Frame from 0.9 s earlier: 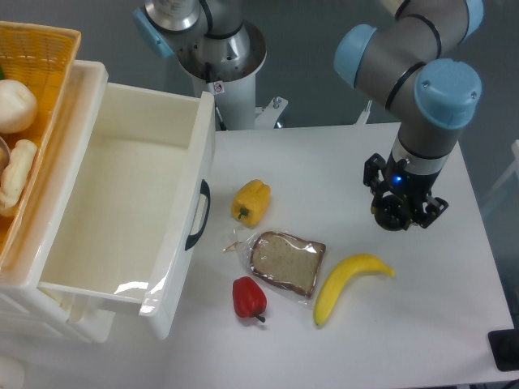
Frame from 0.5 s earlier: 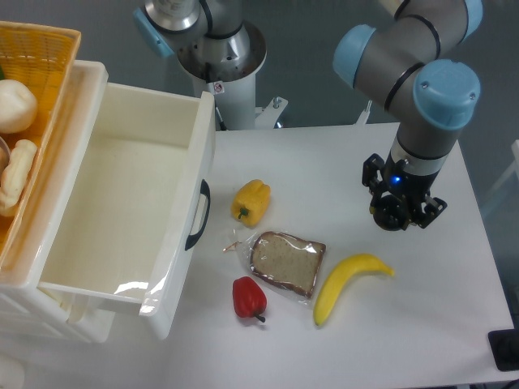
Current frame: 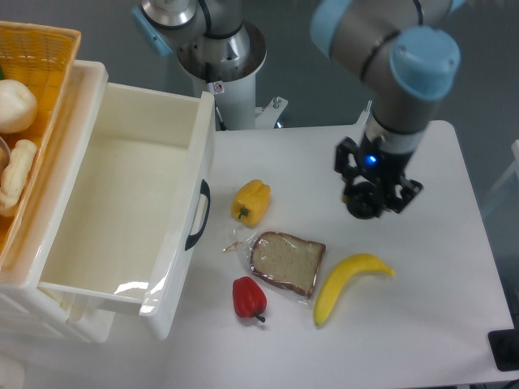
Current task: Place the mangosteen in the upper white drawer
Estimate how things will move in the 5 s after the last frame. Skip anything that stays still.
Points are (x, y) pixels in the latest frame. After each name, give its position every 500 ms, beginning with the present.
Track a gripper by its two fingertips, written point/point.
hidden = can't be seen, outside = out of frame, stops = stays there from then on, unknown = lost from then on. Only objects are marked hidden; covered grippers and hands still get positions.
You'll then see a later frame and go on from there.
dark round mangosteen: (364, 201) (277, 166) (176, 157) (134, 175) (126, 193) (123, 203) (122, 207) (123, 212) (124, 216) stops
gripper: (369, 204)/(367, 203) (275, 165)/(273, 164) (162, 154)/(161, 152) (126, 179)/(123, 175) (132, 197)/(128, 191) (130, 215)/(118, 192) (130, 220)/(111, 177) (132, 207)/(109, 163) (218, 202)/(179, 165) (311, 215)/(267, 185) (365, 224)/(326, 196)

